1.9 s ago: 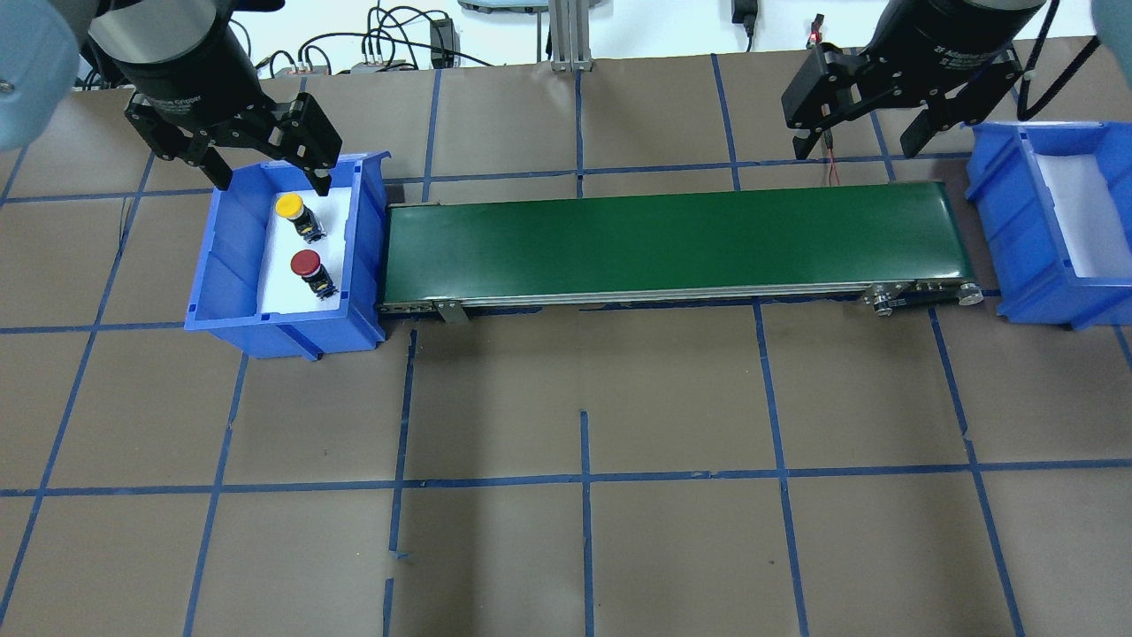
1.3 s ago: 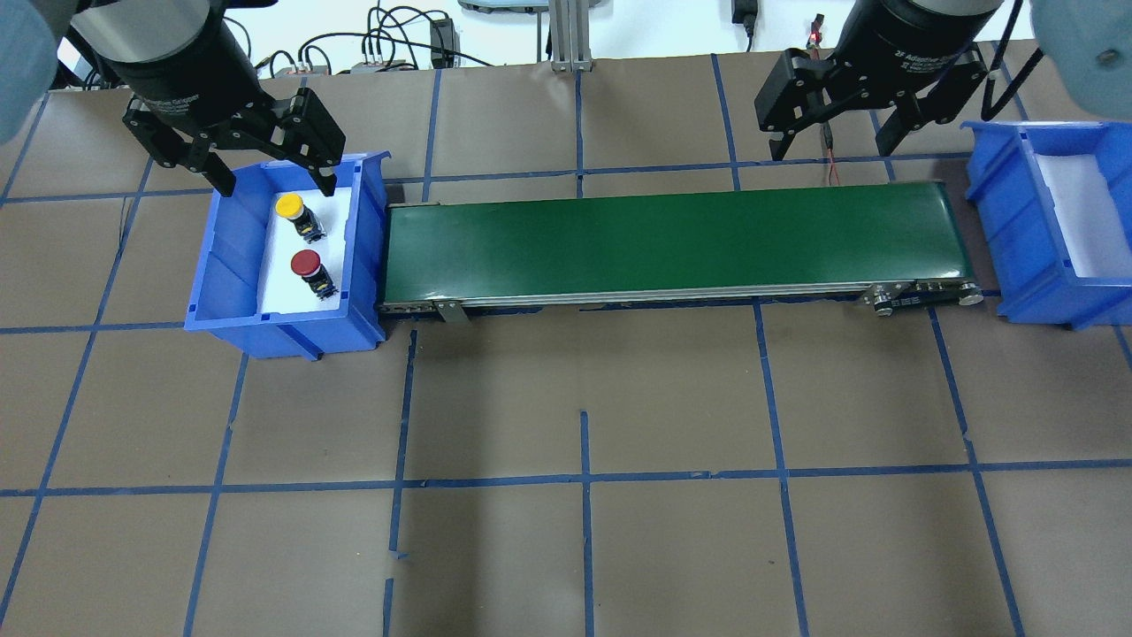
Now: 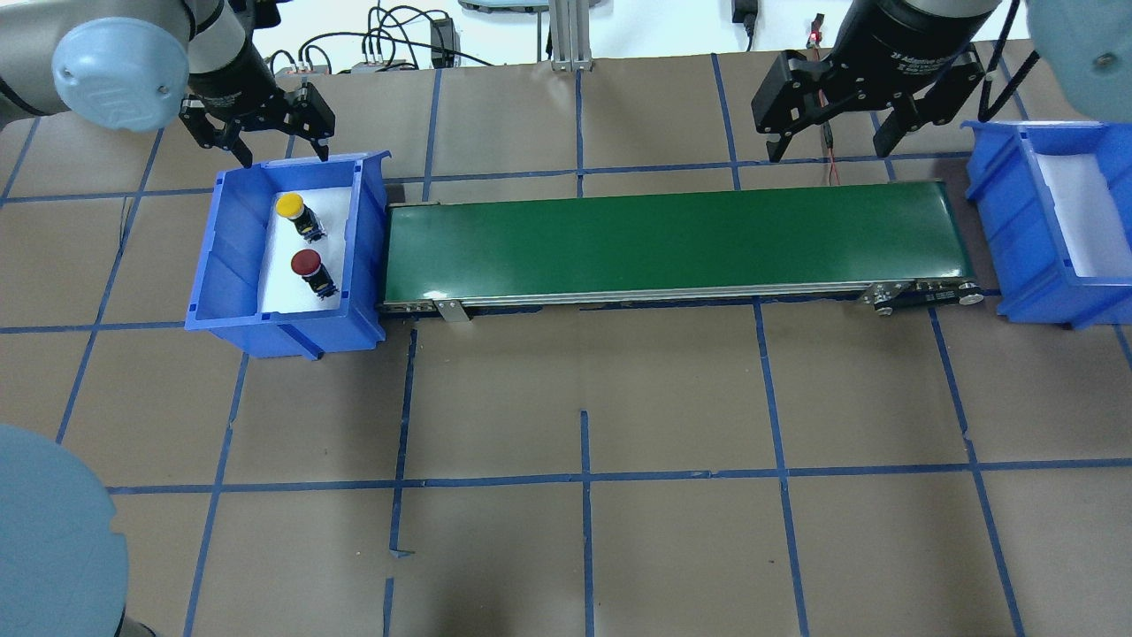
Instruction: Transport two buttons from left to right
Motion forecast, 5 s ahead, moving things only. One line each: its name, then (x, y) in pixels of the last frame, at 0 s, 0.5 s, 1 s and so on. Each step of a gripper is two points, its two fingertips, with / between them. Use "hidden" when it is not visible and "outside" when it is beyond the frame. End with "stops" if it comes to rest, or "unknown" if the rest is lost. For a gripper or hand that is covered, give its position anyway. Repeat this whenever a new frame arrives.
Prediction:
red push button: (313, 273) (313, 273) (313, 273) (313, 273) (313, 273) (313, 273) (312, 271) (307, 261) (303, 244) (304, 205) (352, 198)
robot's left gripper: (249, 159)/(319, 153) (221, 187)/(290, 174) (215, 203)/(283, 187) (235, 230)/(300, 209) (255, 254)/(318, 232) (277, 267)/(336, 243) (284, 276)/(337, 254) (299, 270)/(324, 260) (287, 246)/(311, 236) (275, 205)/(299, 191) (333, 199)/(353, 180)

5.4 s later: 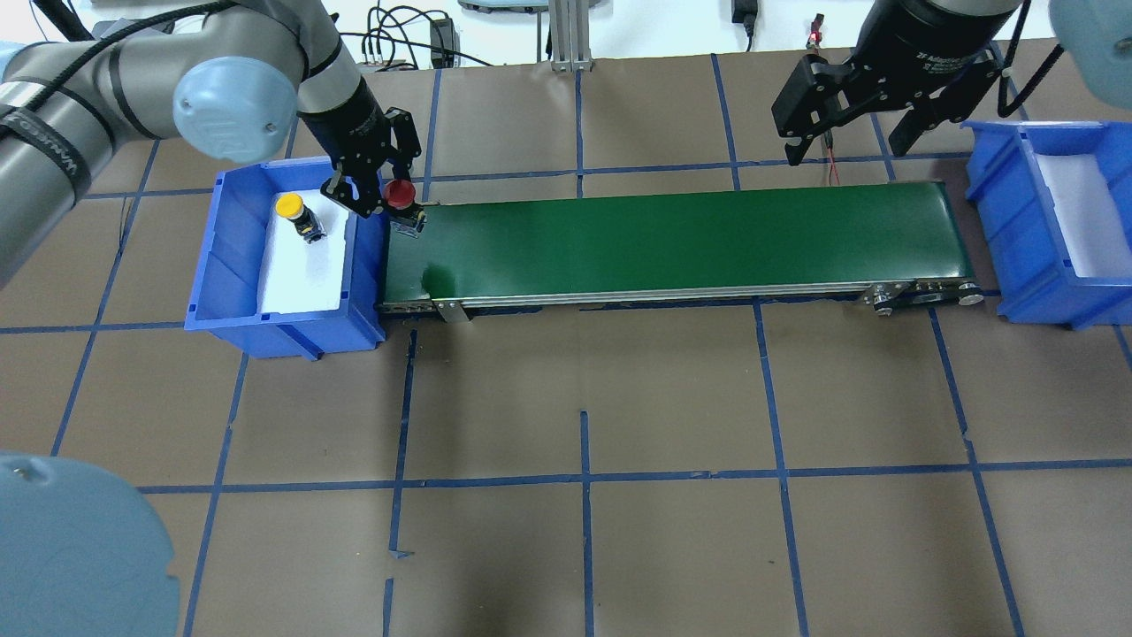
red push button: (405, 205) (440, 221) (445, 228) (456, 234) (466, 233) (475, 233) (485, 232) (494, 231) (504, 230) (515, 229) (525, 228)
yellow push button: (299, 216) (299, 216) (299, 216) (299, 216) (299, 216) (299, 216) (299, 216) (299, 209) (299, 202) (325, 190) (353, 179)
robot's left gripper: (389, 214)/(405, 194) (429, 228)/(442, 209) (428, 234)/(447, 206) (395, 217)/(433, 166) (282, 190)/(339, 150) (241, 194)/(303, 175) (262, 212)/(321, 198) (287, 219)/(324, 209) (290, 204)/(312, 198) (271, 188)/(295, 179) (328, 187)/(351, 172)
robot's right gripper: (793, 158)/(889, 151) (796, 160)/(891, 153) (798, 162)/(893, 155) (875, 165)/(963, 148) (1003, 186)/(1067, 146) (1034, 206)/(1065, 153) (1023, 193)/(1034, 131) (992, 226)/(991, 164) (958, 232)/(950, 172) (933, 238)/(921, 180) (932, 238)/(918, 180)

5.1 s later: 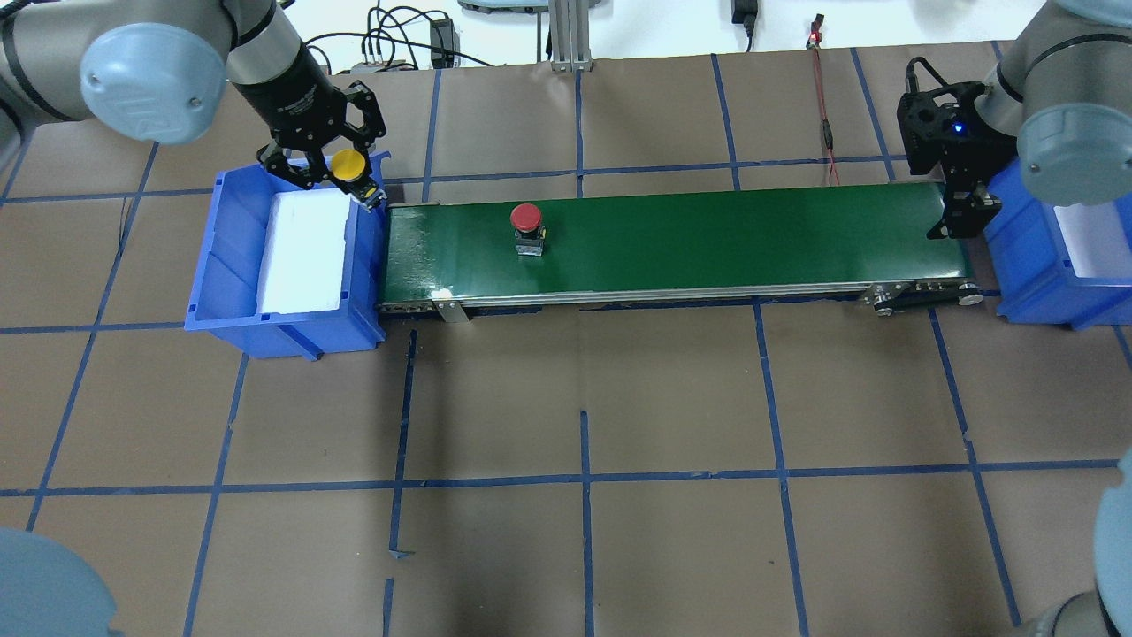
red push button: (527, 228) (536, 228) (545, 228) (560, 227) (570, 227) (583, 227) (591, 227) (605, 226) (618, 225) (625, 225) (638, 224)
yellow push button: (357, 177) (397, 190) (426, 206) (442, 224) (448, 230) (461, 230) (470, 228) (483, 228) (496, 227) (503, 227) (515, 227)
robot's left gripper: (343, 188)/(365, 172) (402, 207)/(417, 187) (425, 221)/(437, 202) (433, 233)/(448, 208) (406, 221)/(442, 171) (339, 211)/(394, 163) (270, 204)/(352, 169) (233, 193)/(328, 184) (219, 187)/(313, 194) (226, 189)/(316, 193) (231, 197)/(321, 195)

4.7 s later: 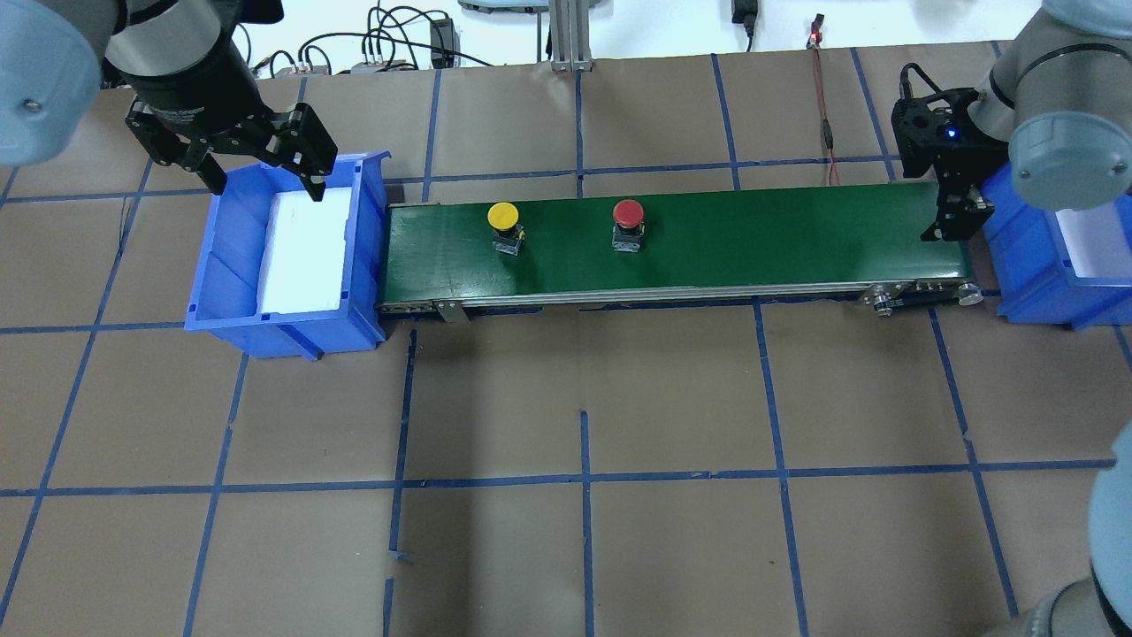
red push button: (628, 225) (644, 223) (653, 223) (667, 223) (678, 222) (689, 221) (698, 221) (709, 221) (721, 221) (728, 220) (742, 219)
yellow push button: (506, 227) (521, 227) (531, 227) (543, 226) (554, 226) (566, 225) (574, 225) (585, 225) (597, 225) (604, 223) (617, 223)
robot's left gripper: (229, 193)/(318, 194) (232, 202)/(323, 198) (234, 205)/(325, 199) (232, 205)/(323, 200) (229, 216)/(320, 210) (230, 215)/(322, 210) (229, 217)/(321, 211) stops

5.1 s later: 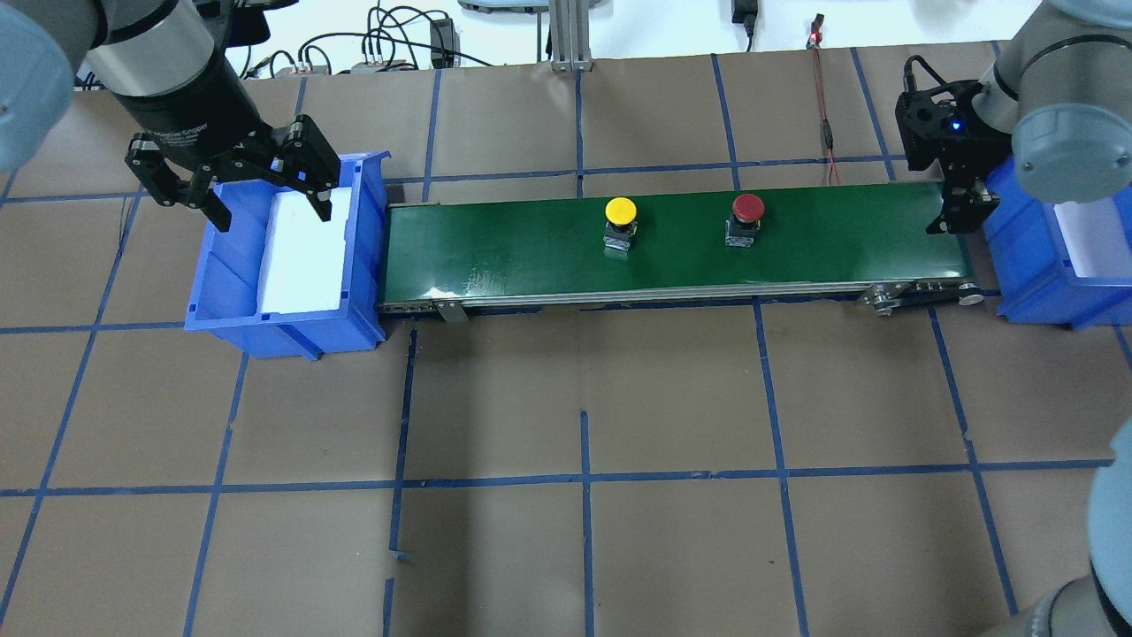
red push button: (745, 219) (755, 219) (763, 218) (775, 218) (787, 218) (798, 217) (808, 216) (819, 216) (829, 216) (839, 215) (850, 215)
yellow push button: (619, 223) (631, 223) (638, 223) (651, 221) (661, 221) (672, 221) (683, 220) (693, 219) (703, 219) (714, 219) (724, 218)
robot's right gripper: (932, 231)/(916, 173) (932, 232)/(916, 174) (931, 232)/(915, 174) (929, 233)/(913, 175) (928, 233)/(912, 175) (927, 233)/(911, 176) (926, 234)/(910, 177) (926, 234)/(910, 177) (926, 234)/(910, 177) (919, 232)/(903, 175) (897, 230)/(882, 173)

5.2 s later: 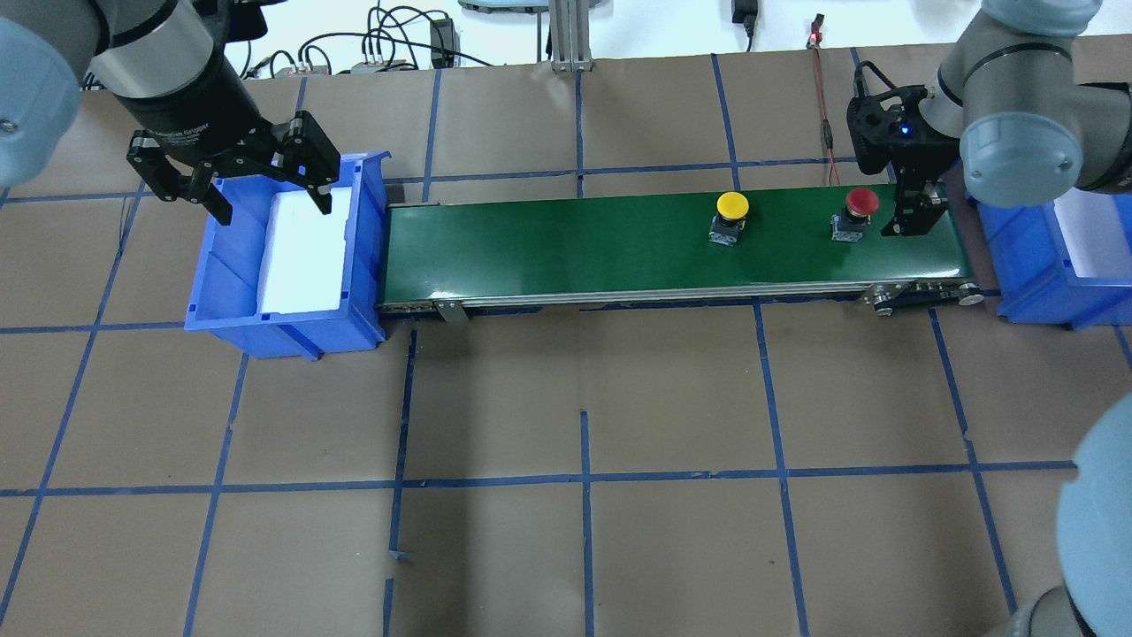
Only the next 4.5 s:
red push button: (854, 214) (865, 213) (875, 211) (897, 191) (944, 173) (1033, 191) (1113, 209) (1114, 223) (1113, 232) (1113, 232)
yellow push button: (729, 218) (740, 218) (751, 217) (760, 216) (769, 216) (781, 215) (794, 214) (804, 214) (814, 214) (825, 213)
robot's right gripper: (887, 233)/(872, 177) (879, 242)/(864, 188) (880, 239)/(867, 198) (890, 211)/(883, 189) (1009, 168)/(1000, 145) (1120, 200)/(1109, 177) (1119, 229)/(1109, 208) (1126, 238)/(1113, 212) outside/(1115, 163) (1045, 161)/(1010, 107)

